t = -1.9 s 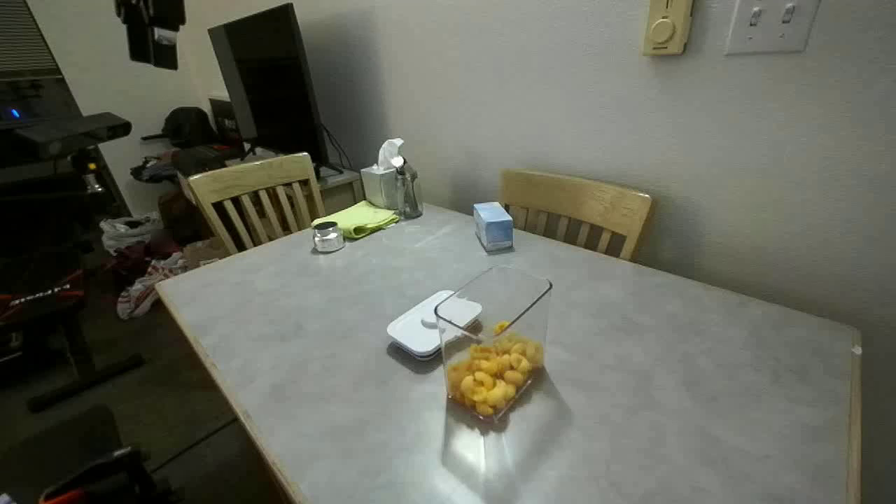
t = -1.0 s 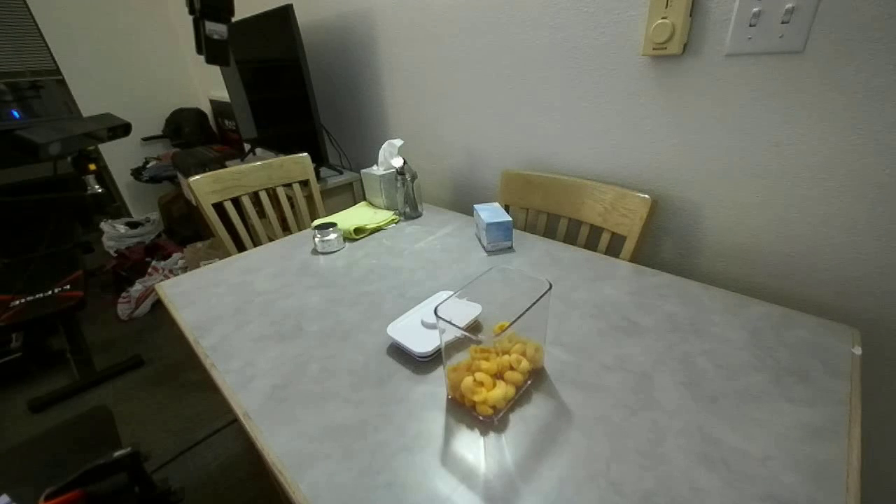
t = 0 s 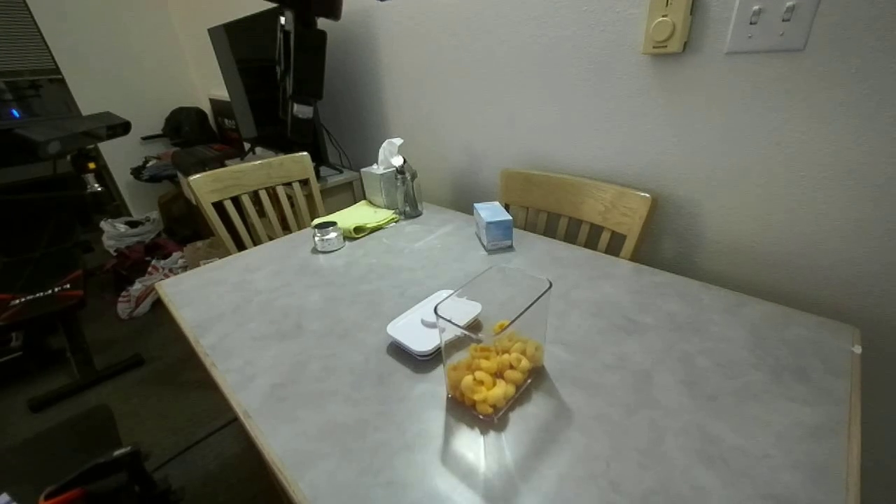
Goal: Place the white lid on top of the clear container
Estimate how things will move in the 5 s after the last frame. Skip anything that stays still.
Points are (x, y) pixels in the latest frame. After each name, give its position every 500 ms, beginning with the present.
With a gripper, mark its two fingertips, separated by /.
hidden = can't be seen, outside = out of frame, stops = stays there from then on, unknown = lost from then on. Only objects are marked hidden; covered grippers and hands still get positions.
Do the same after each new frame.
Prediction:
gripper: (304, 141)/(293, 121) (323, 168)/(308, 147) (394, 196)/(365, 177) (420, 255)/(383, 232) (423, 273)/(386, 251) (446, 286)/(409, 265) (457, 296)/(419, 276) (457, 293)/(419, 275) (466, 296)/(424, 281) (463, 308)/(422, 293) (458, 323)/(418, 307)

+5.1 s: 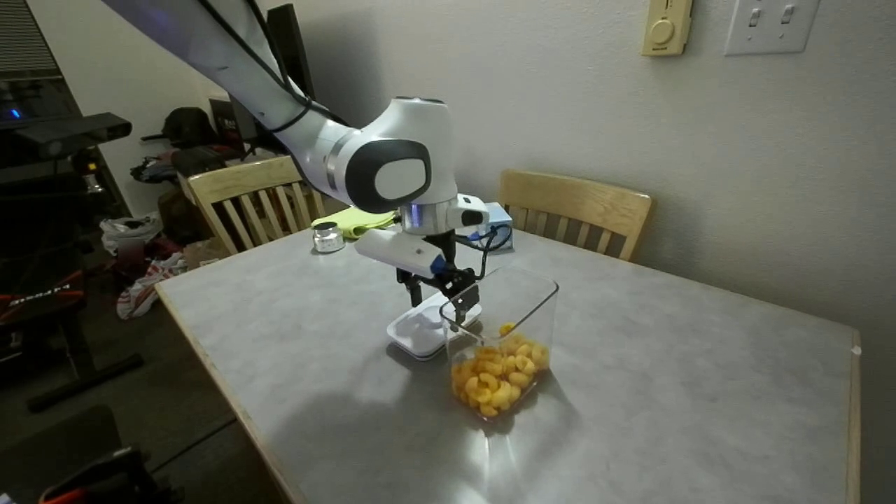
white lid: (434, 323) (434, 323) (434, 323) (437, 322) (438, 307) (441, 234) (464, 187) (507, 187) (506, 237) (494, 271) (490, 289)
gripper: (457, 320)/(417, 305) (455, 310)/(416, 296) (456, 319)/(420, 305) (451, 319)/(429, 310) (453, 304)/(430, 296) (457, 225)/(434, 221) (480, 174)/(454, 173) (532, 174)/(501, 173) (537, 232)/(505, 223) (515, 268)/(483, 257) (512, 284)/(479, 274)

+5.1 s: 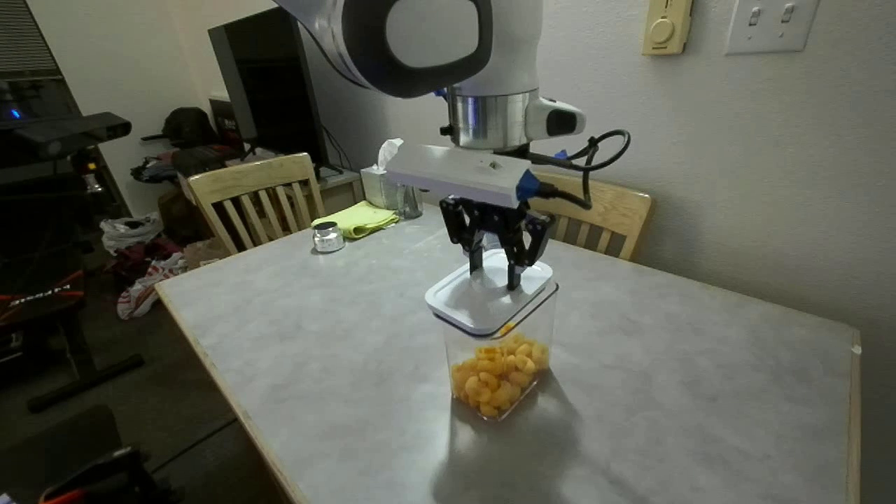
white lid: (490, 291) (491, 289) (498, 292) (504, 297) stops
gripper: (513, 286)/(479, 275) (515, 284)/(481, 273) (522, 287)/(489, 276) (529, 291)/(495, 280) (539, 277)/(483, 261) (519, 257)/(491, 249) (513, 272)/(513, 271) (504, 284)/(504, 283) (502, 297)/(502, 296) (505, 290)/(504, 289) (485, 222)/(482, 220)

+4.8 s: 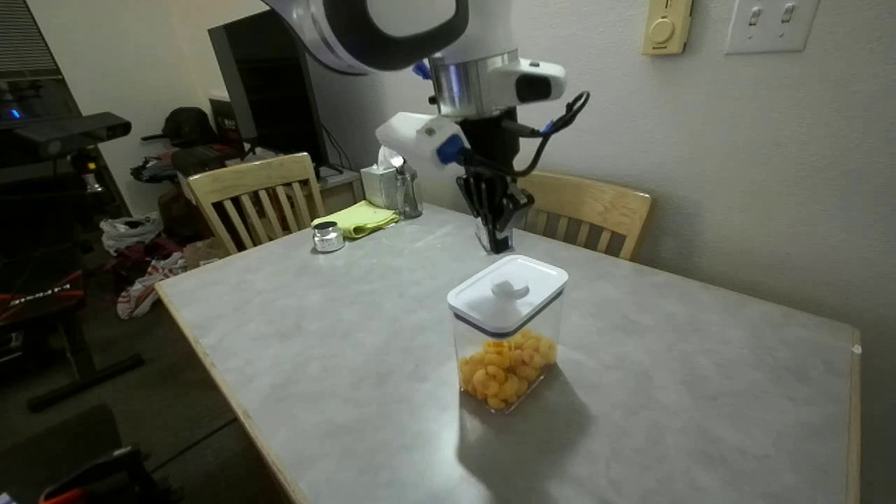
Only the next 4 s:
gripper: (500, 249)/(500, 249) (473, 208)/(456, 199) (479, 206)/(449, 191) (504, 251)/(497, 248) (515, 292)/(514, 291) (515, 294)/(514, 294) (509, 269)/(509, 269) (486, 222)/(476, 218) (467, 213)/(437, 199)

